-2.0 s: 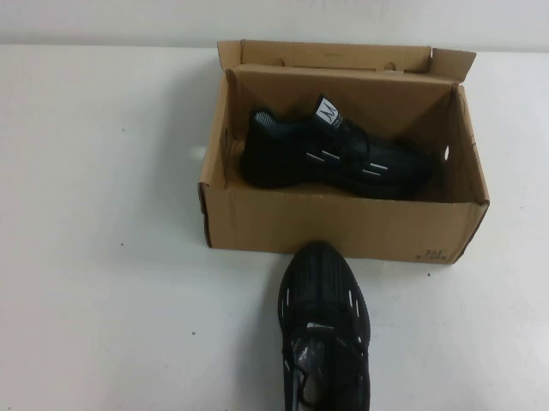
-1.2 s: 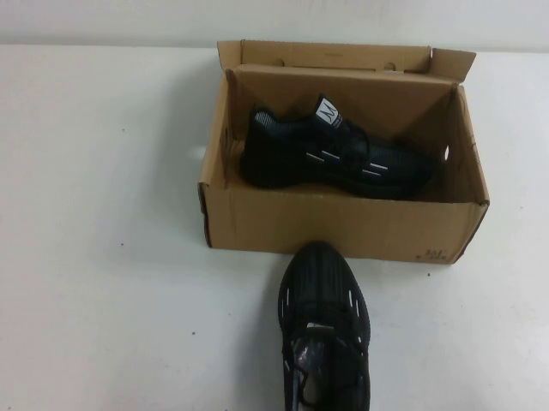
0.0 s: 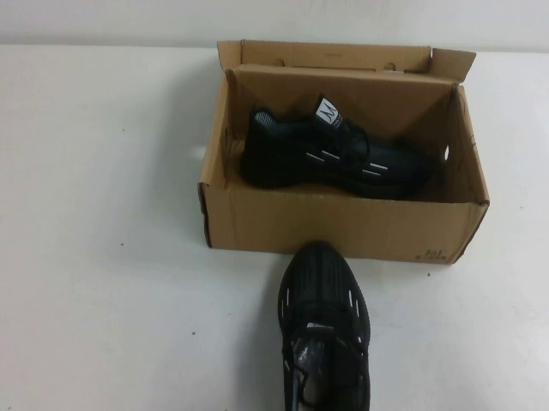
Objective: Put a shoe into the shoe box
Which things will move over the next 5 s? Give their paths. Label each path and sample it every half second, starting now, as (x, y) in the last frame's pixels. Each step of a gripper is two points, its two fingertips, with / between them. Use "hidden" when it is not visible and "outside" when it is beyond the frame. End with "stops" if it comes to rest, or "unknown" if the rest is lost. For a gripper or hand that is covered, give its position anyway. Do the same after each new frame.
robot's left gripper: outside outside outside outside outside outside outside outside outside outside (21, 252)/(21, 252)
robot's right gripper: outside outside outside outside outside outside outside outside outside (518, 270)/(518, 270) (487, 275)/(488, 275)

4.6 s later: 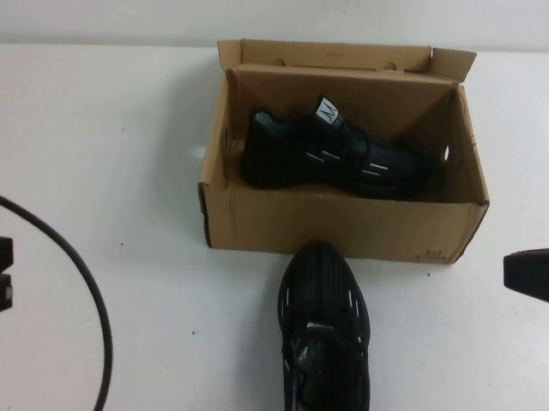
black sneaker: (324, 336) (324, 336) (324, 336) (324, 336) (324, 336) (311, 325) (335, 261) (388, 244) (434, 259) (412, 276) (375, 264)
robot's left gripper: (7, 249)/(7, 249) (22, 256)/(22, 256) (29, 261)/(29, 261) (35, 267)/(35, 267) (47, 274)/(47, 274) (52, 286)/(52, 286) (99, 309)/(99, 309) (206, 291)/(206, 291) (242, 261)/(243, 260) (231, 239)/(256, 207) (233, 238)/(257, 204)
robot's right gripper: (513, 273)/(513, 273) (470, 274)/(471, 274) (329, 368)/(338, 361) (266, 386)/(308, 369) (285, 406)/(291, 403) (305, 359)/(306, 359) (382, 260)/(382, 258) (441, 297)/(441, 295) (498, 290)/(499, 289) (479, 307)/(479, 305) (430, 290)/(430, 288)

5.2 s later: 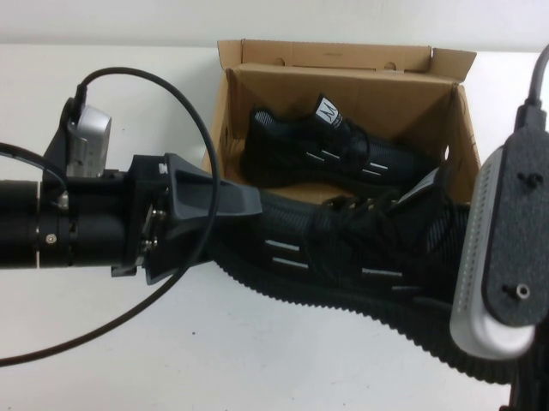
black sneaker: (371, 265) (367, 269) (365, 280) (366, 273) (358, 229) (346, 207) (353, 212) (348, 206) (343, 201) (345, 204) (347, 206)
robot's left gripper: (235, 237)/(256, 207) (242, 230)/(250, 219) (244, 233)/(250, 225) (245, 229)/(250, 223) (230, 169)/(235, 163) (219, 162)/(225, 158) (221, 162)/(227, 158) (222, 163)/(228, 159) (216, 157)/(222, 153) stops
robot's right gripper: (425, 295)/(425, 293) (420, 304)/(420, 303) (418, 314)/(420, 305) (411, 342)/(440, 268) (435, 264)/(493, 234) (408, 160)/(468, 186) (361, 151)/(416, 188) (315, 154)/(367, 189) (299, 149)/(351, 181) (385, 115)/(440, 151) (361, 160)/(417, 195)

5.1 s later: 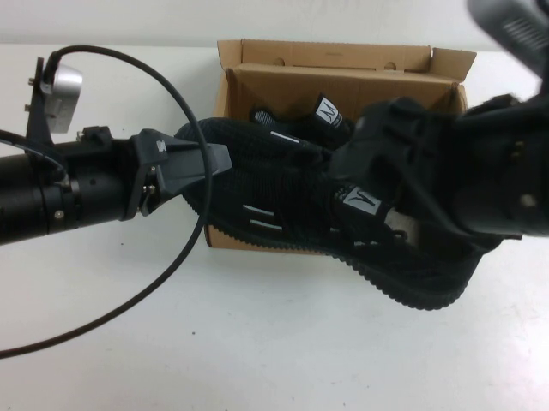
black sneaker: (347, 206) (345, 205) (345, 204) (345, 204) (347, 200) (350, 200) (400, 200) (431, 185) (442, 146) (426, 116) (396, 116)
robot's left gripper: (219, 159)/(225, 155) (219, 159)/(225, 155) (217, 159)/(222, 155) (221, 169)/(226, 165) (219, 180)/(244, 158) (221, 175)/(247, 147) (223, 170)/(250, 146) (177, 162)/(203, 143) (129, 136)/(129, 135) (93, 175)/(94, 175) outside
robot's right gripper: (340, 167)/(396, 199) (283, 152)/(337, 180) (295, 184)/(305, 187) (306, 176)/(309, 176) (305, 169)/(307, 170) (317, 165)/(319, 165) (382, 163)/(384, 164) (421, 147)/(423, 147) (429, 104)/(431, 105) (427, 50)/(429, 51) (377, 86)/(378, 86)

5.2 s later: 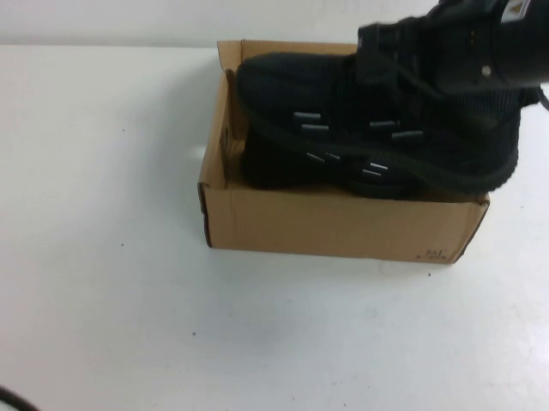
black sneaker: (383, 118) (366, 118) (344, 160) (339, 182) (338, 190) stops
robot's right gripper: (363, 73)/(364, 73) (338, 84)/(339, 85) (325, 137)/(326, 138) (321, 162)/(331, 165) (331, 119)/(371, 124) outside outside outside outside outside outside

